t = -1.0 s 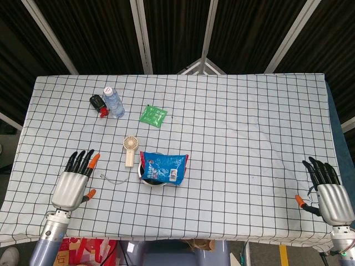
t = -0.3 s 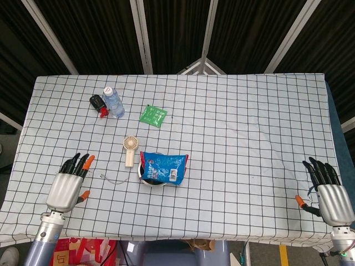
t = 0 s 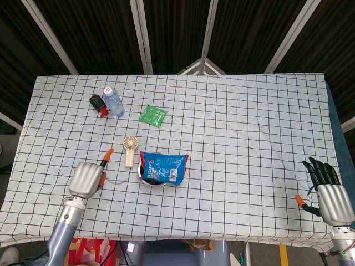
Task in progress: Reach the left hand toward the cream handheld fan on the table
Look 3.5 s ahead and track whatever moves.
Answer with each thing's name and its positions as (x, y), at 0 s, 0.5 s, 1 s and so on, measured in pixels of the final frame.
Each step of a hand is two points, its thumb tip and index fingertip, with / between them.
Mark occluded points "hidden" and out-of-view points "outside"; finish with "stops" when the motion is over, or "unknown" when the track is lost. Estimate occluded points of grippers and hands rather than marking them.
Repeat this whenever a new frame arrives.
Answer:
left robot hand: (104, 173)/(112, 149) (120, 173)/(129, 149) (119, 174)/(129, 150) (119, 174)/(129, 150) (119, 175)/(129, 151) (119, 175)/(130, 150) (121, 175)/(129, 150) (106, 169)/(109, 137)

